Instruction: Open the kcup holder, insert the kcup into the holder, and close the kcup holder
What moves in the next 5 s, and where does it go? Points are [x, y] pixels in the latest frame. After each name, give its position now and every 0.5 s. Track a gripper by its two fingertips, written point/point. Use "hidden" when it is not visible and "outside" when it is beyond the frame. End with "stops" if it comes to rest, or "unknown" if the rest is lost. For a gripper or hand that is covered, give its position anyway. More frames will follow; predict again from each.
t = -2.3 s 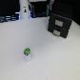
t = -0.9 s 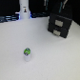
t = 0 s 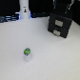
black k-cup holder drawer with silver handle: [60, 21] [60, 21] [60, 21] [60, 21] [60, 21] [60, 22] [60, 24] [59, 25] [58, 28] [58, 30] [57, 31]
robot gripper: [55, 9]/[66, 13] [55, 15]/[66, 19] [55, 21]/[65, 25] [54, 24]/[64, 28] [54, 25]/[63, 28] [55, 25]/[62, 28] [53, 29]/[61, 32] [52, 32]/[61, 36] [51, 36]/[60, 41] [49, 40]/[59, 46] [47, 41]/[58, 50]

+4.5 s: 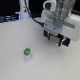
robot gripper: [49, 40]/[59, 46] [47, 41]/[58, 50] [41, 42]/[52, 54] [37, 42]/[44, 58] [33, 42]/[36, 60] [29, 45]/[30, 63] [26, 48]/[26, 65] [26, 48]/[26, 64] [27, 48]/[27, 63] [27, 50]/[27, 63] [27, 52]/[27, 59]

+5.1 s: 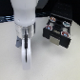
white k-cup with green lid: hidden [29, 50] [36, 36] [46, 22] [53, 18] [59, 15] [62, 17] [61, 19] [60, 21] [59, 19] [58, 19]
robot gripper: [27, 52]/[27, 59] [29, 46]/[30, 53] [35, 32]/[37, 40] [44, 18]/[49, 26] [51, 14]/[57, 20] [56, 12]/[63, 16] [59, 14]/[66, 17] [58, 16]/[65, 19] [57, 18]/[64, 21] [56, 16]/[63, 19] [55, 16]/[62, 19]

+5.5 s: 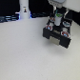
white k-cup with green lid: [58, 19] [58, 21] [59, 23] [59, 23] [58, 24] [58, 26] stops
robot gripper: [55, 17]/[62, 20] [56, 19]/[62, 21] [56, 20]/[63, 23] [56, 21]/[63, 24] [55, 23]/[62, 25] [55, 23]/[63, 26] [53, 21]/[65, 25] [53, 19]/[67, 22] [50, 22]/[64, 26] [48, 28]/[63, 34] [47, 37]/[62, 43]

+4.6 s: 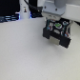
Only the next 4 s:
black k-cup holder drawer with silver handle: [57, 31] [57, 31] [57, 31] [58, 31] [58, 29] [59, 27] [59, 24] [60, 22] [60, 21]
robot gripper: [48, 30]/[63, 35] [47, 38]/[62, 44] [47, 44]/[62, 47] [48, 46]/[61, 45] [51, 43]/[63, 42] [56, 39]/[66, 38] [58, 34]/[67, 32] [58, 29]/[66, 27] [58, 26]/[66, 25]

